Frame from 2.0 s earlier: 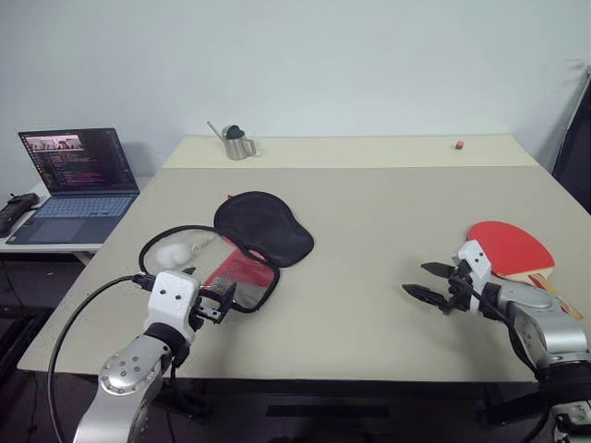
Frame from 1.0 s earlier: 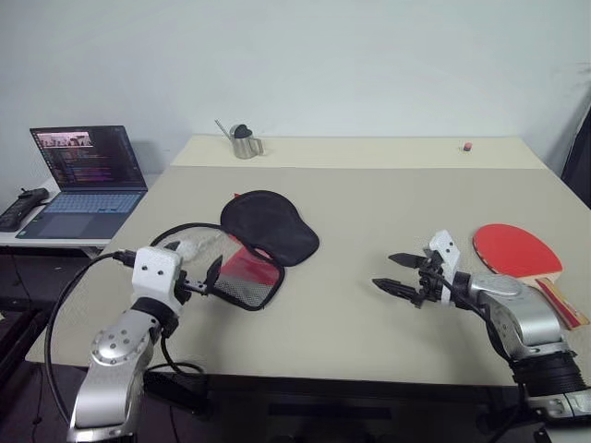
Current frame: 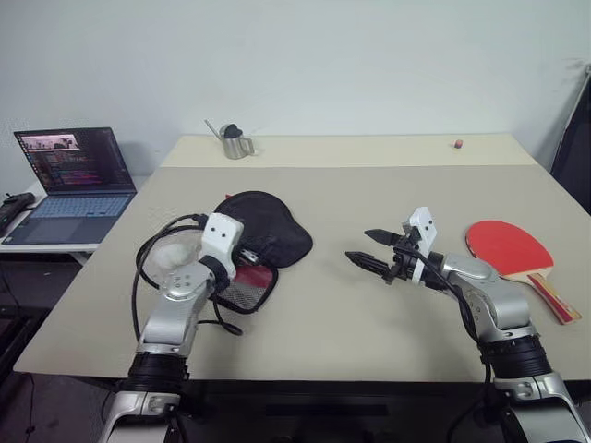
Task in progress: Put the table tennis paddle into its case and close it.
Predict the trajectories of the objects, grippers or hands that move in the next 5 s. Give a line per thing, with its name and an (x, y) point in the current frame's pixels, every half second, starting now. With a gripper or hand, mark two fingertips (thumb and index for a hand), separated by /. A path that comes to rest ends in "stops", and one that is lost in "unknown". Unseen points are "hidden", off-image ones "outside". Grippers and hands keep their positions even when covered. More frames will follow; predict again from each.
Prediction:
red and black paddle case: (231, 251) (231, 251) (231, 251) (231, 251) (231, 251) (259, 254) (292, 264) (303, 268) stops
white zipper charm: (174, 256) (174, 256) (174, 256) (174, 256) (174, 256) (202, 243) (239, 236) (253, 233) stops
left gripper: (242, 228)/(275, 238) (271, 249)/(300, 261) (285, 256)/(315, 269) (290, 255)/(307, 263) (293, 255)/(300, 258) (315, 275)/(319, 284) (341, 294)/(343, 311) (331, 290)/(337, 313) (297, 266)/(310, 288) (264, 243)/(283, 264) (256, 235)/(277, 257)
right gripper: (364, 232)/(344, 253) (364, 228)/(348, 256) (368, 230)/(355, 260) (375, 223)/(360, 253) (383, 218)/(367, 246) (398, 216)/(379, 244) (411, 219)/(390, 246) (408, 223)/(388, 248) (391, 230)/(374, 250) (374, 238)/(360, 252) (364, 241)/(353, 253)

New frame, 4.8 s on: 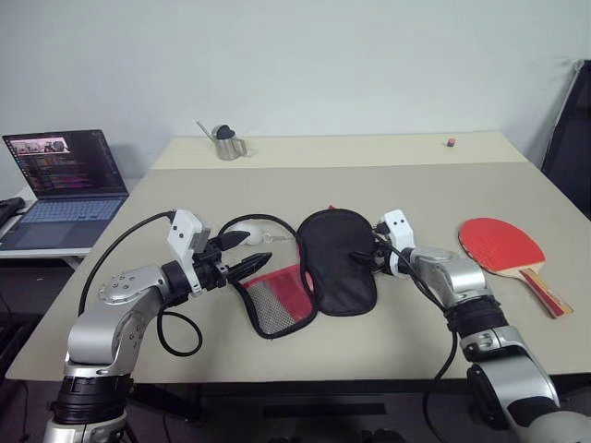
red and black paddle case: (300, 268) (308, 262) (316, 256) (343, 258) (348, 262) stops
red table tennis paddle: (510, 254) (510, 254) (510, 254) (510, 254) (510, 254) (510, 254) (510, 254) (510, 254) (508, 253) (503, 250) (466, 244)
white zipper charm: (247, 234) (254, 231) (261, 228) (290, 226) (295, 226) stops
left gripper: (250, 234)/(272, 254) (264, 238)/(283, 262) (277, 243)/(294, 269) (294, 248)/(308, 277) (298, 250)/(311, 279) (300, 252)/(313, 281) (312, 253)/(323, 286) (322, 253)/(332, 288) (323, 253)/(332, 288) (317, 253)/(327, 288) (306, 253)/(317, 287)
right gripper: (363, 240)/(349, 254) (366, 243)/(358, 251) (369, 246)/(367, 248) (397, 249)/(394, 252) (399, 247)/(390, 254) (415, 249)/(402, 257) (481, 244)/(455, 252) (532, 260)/(498, 268) (533, 274)/(507, 280) (520, 271)/(507, 276) (479, 267)/(471, 271)

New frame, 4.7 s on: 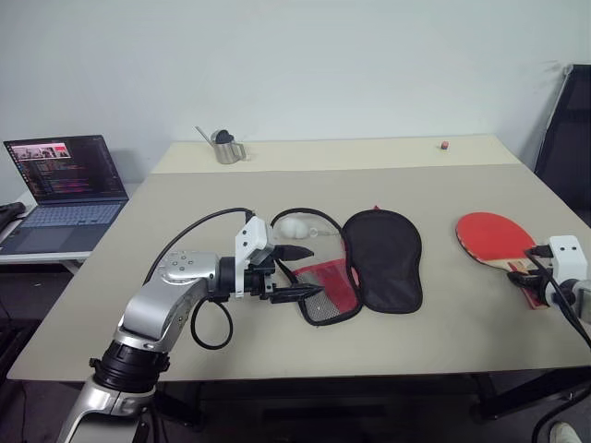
red and black paddle case: (349, 263) (349, 263) (349, 263) (349, 263) (349, 263) (349, 263) (349, 263) (351, 263) (366, 256) (386, 248) (388, 253)
red table tennis paddle: (501, 248) (442, 241) (384, 234) (384, 245) (383, 245) (384, 246) (385, 247) (388, 248) stops
left gripper: (314, 254)/(324, 288) (301, 252)/(313, 286) (289, 251)/(302, 283) (289, 251)/(302, 283) (289, 250)/(302, 282) (282, 251)/(296, 281) (265, 255)/(283, 281) (265, 254)/(282, 276) (315, 235)/(331, 259) (350, 213)/(365, 240) (328, 221)/(343, 247)
right gripper: (515, 269)/(507, 274) (455, 265)/(447, 269) (395, 260)/(388, 264) (392, 270)/(384, 274) (392, 268)/(381, 274) (393, 253)/(370, 266) (401, 230)/(377, 254) (421, 214)/(401, 241) (450, 206)/(426, 231) (476, 206)/(447, 227) (457, 230)/(430, 246)

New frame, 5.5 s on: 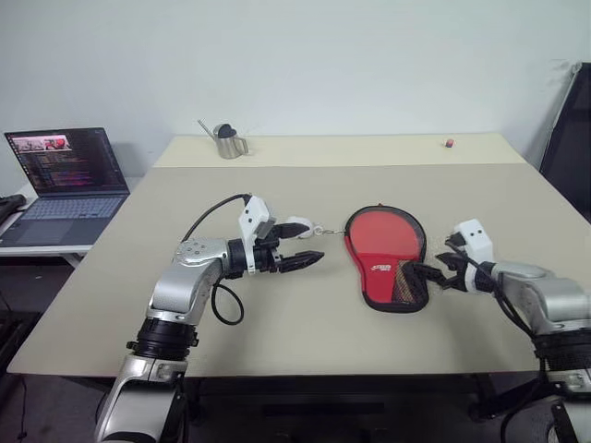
red and black paddle case: (388, 257) (381, 255) (379, 252) (353, 261) (340, 278) (343, 287) (347, 296) (349, 302) stops
red table tennis paddle: (389, 248) (382, 247) (377, 245) (350, 254) (337, 269) (341, 276) (346, 284) (348, 288) stops
white zipper charm: (301, 226) (296, 227) (293, 228) (288, 228) (290, 227) (294, 229) stops
left gripper: (310, 228)/(325, 254) (307, 227)/(322, 253) (295, 240)/(309, 267) (281, 278)/(290, 308) (282, 294)/(288, 327) (282, 297)/(288, 330) (282, 299)/(288, 333) (283, 301)/(288, 335) (280, 265)/(295, 291) (264, 213)/(290, 229) (285, 224)/(308, 237)
right gripper: (435, 256)/(411, 266) (411, 258)/(399, 265) (397, 260)/(392, 264) (371, 270)/(366, 274) (358, 286)/(353, 290) (361, 297)/(356, 301) (363, 308)/(359, 313) (395, 315)/(369, 325) (371, 264)/(348, 284) (351, 270)/(326, 288) (347, 270)/(322, 287)

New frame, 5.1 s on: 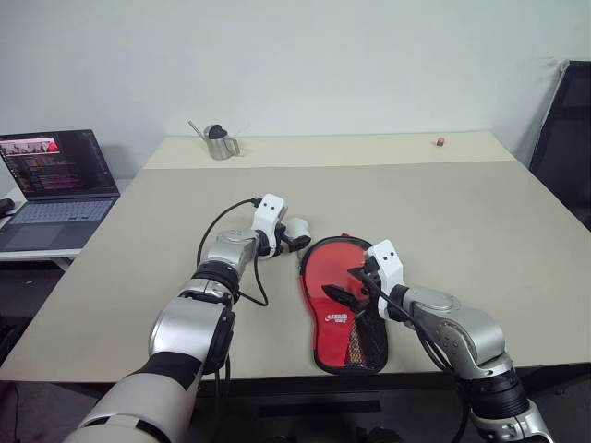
white zipper charm: (297, 232) (298, 228) (302, 225) (312, 226) hidden hidden (356, 228) (346, 227) (333, 226) stops
white handheld controller: hidden hidden hidden hidden (7, 195) (18, 197) (36, 200) hidden hidden hidden hidden
left gripper: (289, 226)/(311, 239) (296, 233)/(308, 241) (301, 234)/(306, 238) (309, 235)/(314, 239) (330, 234)/(334, 238) (345, 236)/(348, 240) (354, 238)/(356, 242) (345, 227)/(349, 233) (326, 218)/(335, 229) (294, 232)/(311, 253) (279, 245)/(296, 268)
right gripper: (346, 269)/(321, 287) (352, 271)/(327, 288) (355, 278)/(330, 294) (352, 291)/(329, 307) (355, 303)/(332, 320) (356, 313)/(335, 329) (356, 319)/(335, 334) (354, 318)/(333, 334) (355, 304)/(334, 322) (371, 254)/(346, 272) (374, 236)/(351, 248)
human hand: outside outside outside outside (1, 177)/(25, 183) (16, 180)/(41, 185) (41, 185)/(68, 188) outside outside outside outside

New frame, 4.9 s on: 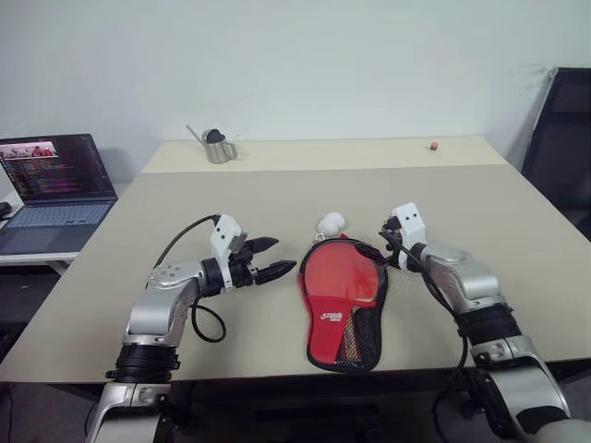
red and black paddle case: (344, 302) (337, 304) (330, 309) stops
red table tennis paddle: (343, 290) (336, 291) (330, 295) (334, 296) (336, 296) (336, 296) (336, 296) (336, 296) (336, 296) (335, 296) (331, 296)
white zipper charm: (332, 225) (325, 224) (320, 229) (324, 229) (329, 229) (329, 229) (329, 229) (329, 229) (327, 229) (322, 229) (319, 229)
left gripper: (279, 241)/(297, 263) (278, 261)/(292, 286) (277, 269)/(288, 295) (304, 269)/(316, 297) (290, 234)/(308, 256) (294, 218)/(316, 237) (307, 221)/(329, 236) (316, 230)/(336, 251) (319, 258)/(333, 286) (323, 278)/(337, 308) (320, 281)/(335, 311)
right gripper: (379, 233)/(355, 245) (356, 247)/(335, 263) (347, 250)/(328, 269) (364, 226)/(346, 249) (350, 261)/(332, 288) (342, 280)/(319, 304) (336, 280)/(312, 303) (340, 260)/(315, 282) (347, 225)/(322, 240) (337, 211)/(313, 221) (327, 217)/(310, 227)

